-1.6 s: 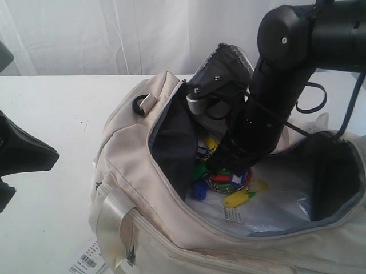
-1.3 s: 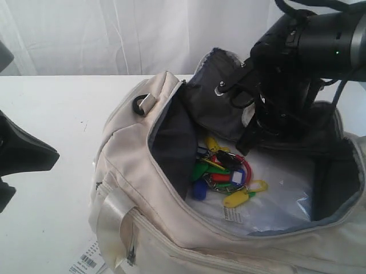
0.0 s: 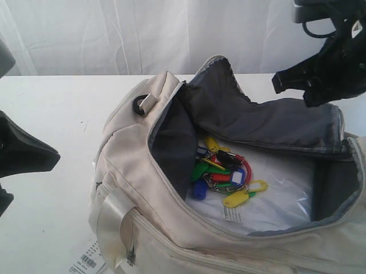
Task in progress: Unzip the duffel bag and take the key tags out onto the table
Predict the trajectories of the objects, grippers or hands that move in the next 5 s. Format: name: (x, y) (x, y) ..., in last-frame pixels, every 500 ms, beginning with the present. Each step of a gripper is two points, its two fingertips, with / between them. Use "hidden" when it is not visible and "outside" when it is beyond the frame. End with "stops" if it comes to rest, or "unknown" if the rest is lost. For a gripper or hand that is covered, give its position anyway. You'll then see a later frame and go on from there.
bunch of colourful key tags: (225, 174) (225, 174) (225, 174) (225, 174) (224, 174) (226, 173) (211, 146) (167, 94) (117, 59) (67, 122) (68, 170)
robot's left gripper: (52, 159)/(53, 161) (115, 120)/(116, 121) (227, 123)/(230, 123) (246, 172)/(278, 176) (240, 170)/(273, 176) (250, 178)/(260, 180) (247, 134)/(255, 137) (203, 98)/(211, 102) (141, 40)/(149, 44) (77, 110)/(84, 114) (92, 160)/(98, 162)
robot's right gripper: (306, 102)/(306, 102) (339, 106)/(339, 106) outside outside outside outside outside outside outside outside outside

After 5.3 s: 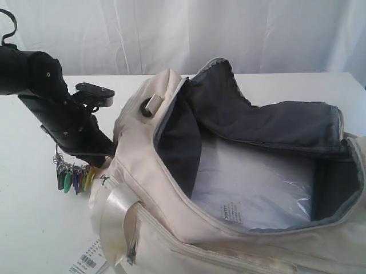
bunch of colourful key tags: (76, 174) (86, 162) (79, 171) stops
robot's left gripper: (99, 162)/(105, 163) (109, 149)/(115, 151) (101, 154)/(126, 160) (79, 120)/(96, 125) (28, 131)/(30, 132) (27, 163)/(29, 164) stops
robot's right gripper: outside outside outside outside outside outside (365, 72)/(365, 72) (365, 71)/(365, 71) (365, 71)/(365, 71) outside outside

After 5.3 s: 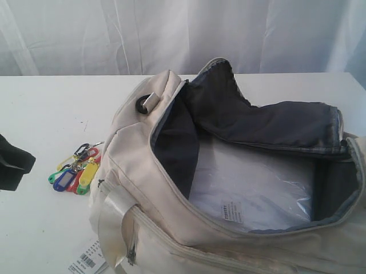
robot's left gripper: (28, 162)/(30, 163) (27, 161)/(30, 162) (28, 160)/(30, 161) (28, 160)/(30, 161) (28, 160)/(30, 161) (28, 160)/(30, 160) (28, 160)/(30, 160) (28, 160)/(30, 160) (28, 160)/(30, 160) (23, 144)/(26, 145) outside

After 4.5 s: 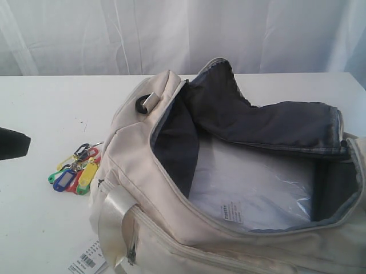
robot's left gripper: (23, 144)/(26, 145) outside outside outside outside outside outside outside stops

